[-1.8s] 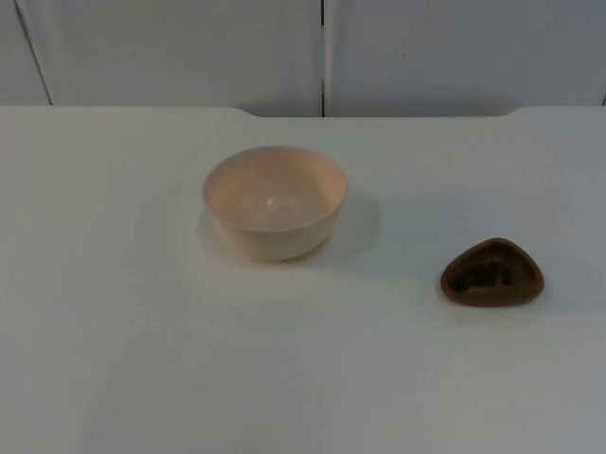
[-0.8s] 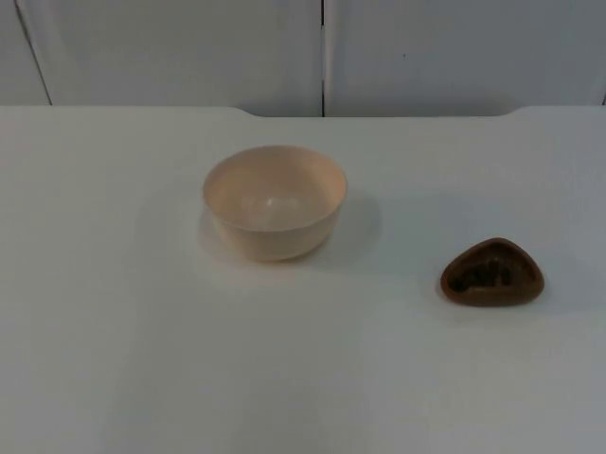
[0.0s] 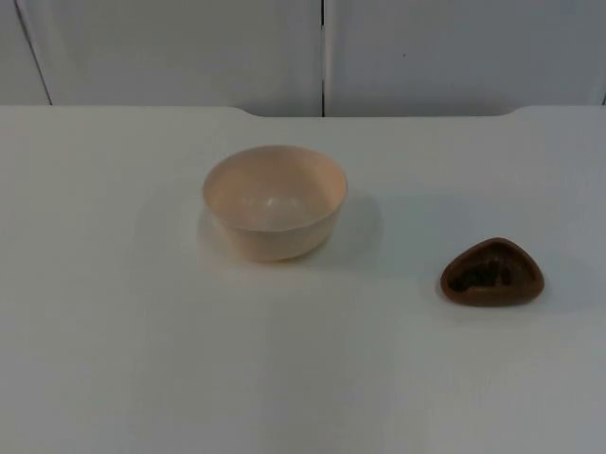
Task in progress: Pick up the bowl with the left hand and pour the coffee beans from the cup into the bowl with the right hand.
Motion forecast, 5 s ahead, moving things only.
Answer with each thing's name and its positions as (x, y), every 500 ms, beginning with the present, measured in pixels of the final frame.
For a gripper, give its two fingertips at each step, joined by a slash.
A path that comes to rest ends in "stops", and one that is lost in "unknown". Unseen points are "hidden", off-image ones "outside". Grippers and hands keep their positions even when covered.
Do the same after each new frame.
pink plastic bowl: (275, 202) (275, 202) (275, 202) (275, 202) (275, 202) (275, 202) (275, 202) (275, 202) (275, 202) (266, 203) (265, 172)
robot's left gripper: outside outside outside (49, 55)/(138, 43) (95, 114)/(175, 100) (133, 165)/(206, 144) (145, 183)/(216, 162) (159, 202)/(228, 183) (168, 209)/(220, 195) (200, 202)/(205, 200) (203, 191)/(204, 191)

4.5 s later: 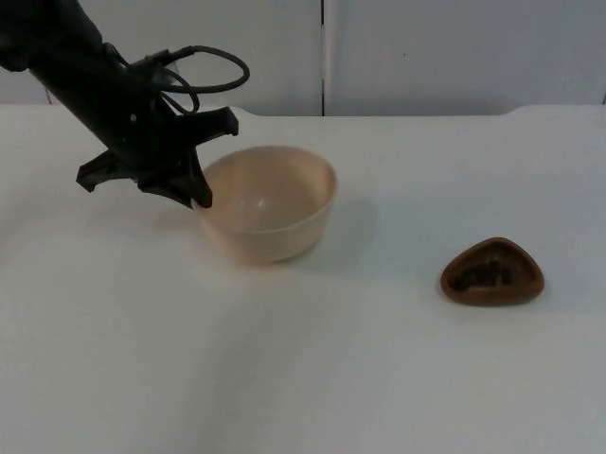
pink plastic bowl: (266, 203) (265, 172) (287, 140) (278, 170) (288, 240) (321, 293) (310, 284) (298, 276) (292, 271) stops
robot's left gripper: (200, 202)/(205, 200) (203, 191)/(204, 191) (218, 129)/(220, 129) (202, 168)/(204, 168) (182, 256)/(184, 256) (243, 269)/(244, 270) (243, 266)/(244, 267) (219, 261)/(220, 261) (211, 258)/(212, 258) stops

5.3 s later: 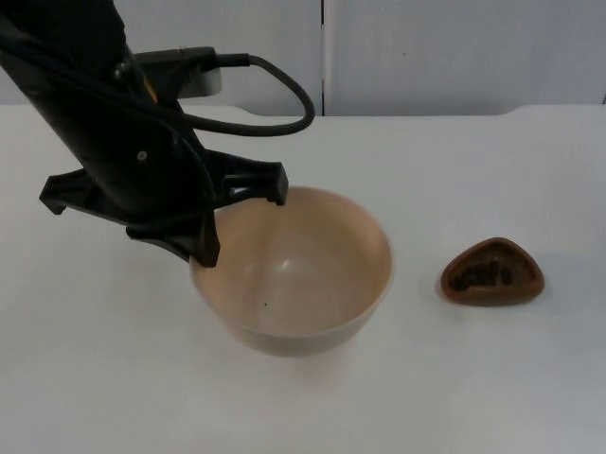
brown wooden cup: (492, 274) (492, 274) (492, 274) (492, 274) (492, 274) (490, 273) (486, 271) (485, 270) (487, 269) (487, 260) (519, 192)
coffee beans: (480, 276) (480, 276) (480, 276) (480, 276) (480, 276) (478, 275) (473, 273) (472, 272) (472, 271) (472, 263) (502, 198)
robot's right gripper: outside outside (581, 205)/outside (536, 208)/outside (508, 221)/(585, 203) (489, 246)/(560, 229) (491, 259)/(554, 244) (486, 267)/(549, 256) (508, 266)/(531, 262) (513, 253)/(525, 251) (551, 176)/(563, 174)

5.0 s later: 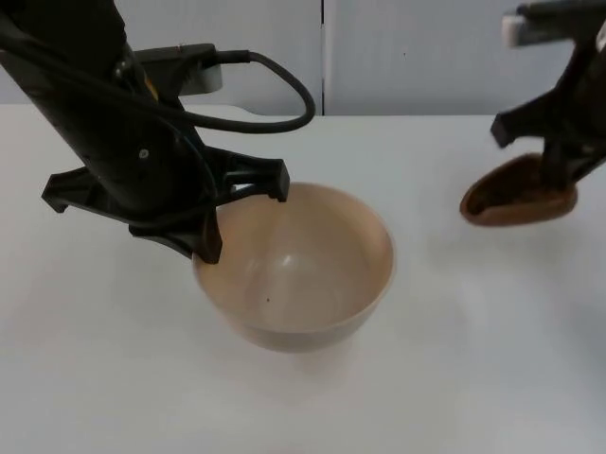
pink plastic bowl: (294, 267) (294, 267) (294, 267) (294, 267) (294, 267) (294, 267) (294, 278) stops
brown wooden cup: (519, 192) (589, 118) (578, 117) (505, 113) (417, 124) (405, 118) (397, 92) (389, 74) (382, 60) (358, 61) (348, 53)
coffee beans: (502, 198) (568, 129) (554, 127) (480, 122) (393, 136) (380, 131) (372, 107) (363, 95) (355, 88) (335, 94) (305, 231)
robot's left gripper: (213, 254)/(214, 254) (213, 254)/(214, 254) (213, 254)/(214, 254) (213, 254)/(214, 254) (213, 254)/(214, 254) (213, 254)/(214, 254) (213, 267)/(215, 267) stops
robot's right gripper: (551, 176)/(563, 174) outside outside (522, 70)/(535, 66) (428, 93)/(442, 87) (430, 89)/(443, 81) (410, 53)/(423, 41) (395, 21)/(407, 7) outside (352, 7)/outside (338, 1)/outside

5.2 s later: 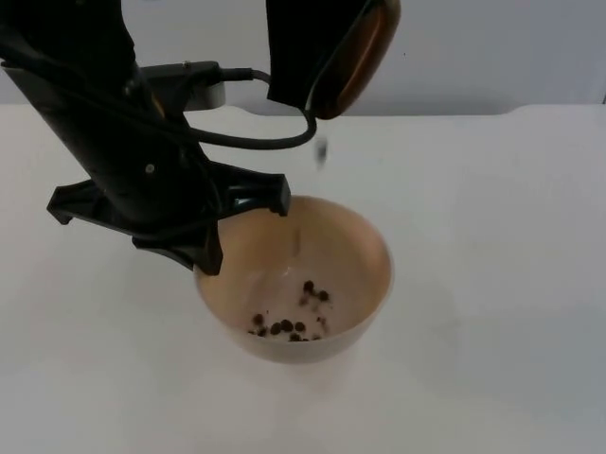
pink plastic bowl: (294, 279) (294, 279) (294, 279) (294, 279) (294, 279) (294, 279) (295, 276) (299, 270) (298, 267) (264, 280) (266, 278)
brown wooden cup: (349, 45) (347, 41) (347, 44) (357, 64) (387, 76) (383, 96) (394, 102) (420, 95) (439, 119) (495, 203) (498, 245)
coffee beans: (292, 319) (294, 321) (293, 323) (294, 323) (294, 323) (294, 323) (296, 320) (300, 313) (298, 309) (265, 320) (268, 318)
robot's left gripper: (214, 264)/(216, 264) (214, 265)/(216, 265) (214, 265)/(216, 265) (214, 265)/(216, 265) (214, 265)/(216, 265) (214, 265)/(216, 265) (215, 265)/(216, 265) (224, 247)/(225, 247) (230, 253)/(232, 253) (194, 272)/(195, 272) (196, 270)/(197, 270)
robot's right gripper: outside outside outside (352, 17)/outside (388, 45)/(399, 32) (409, 78)/(421, 69) (420, 75)/(431, 70) (456, 61)/(467, 57) (455, 122)/(466, 118) (525, 193)/(536, 191) (530, 240)/(540, 239)

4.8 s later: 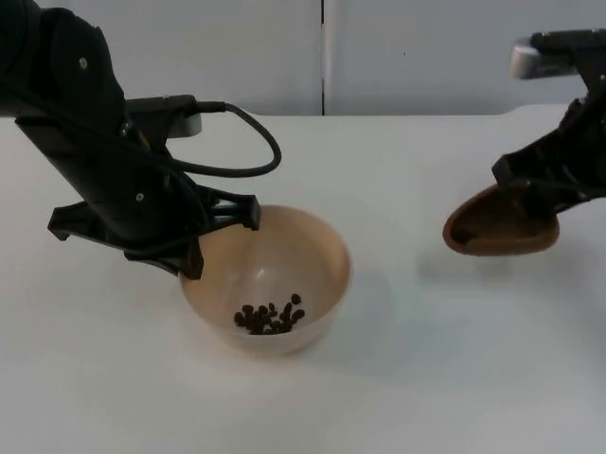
brown wooden cup: (501, 221) (494, 281) stops
robot's left gripper: (196, 271)/(197, 271) (196, 270)/(197, 270) (196, 270)/(197, 270) (158, 270)/(237, 266) (150, 194)/(239, 187) outside outside stops
robot's right gripper: (531, 214)/(542, 212) (523, 268)/(533, 266) (520, 275)/(531, 274) (519, 274)/(530, 272) (498, 269)/(554, 264) (568, 58)/outside outside outside stops

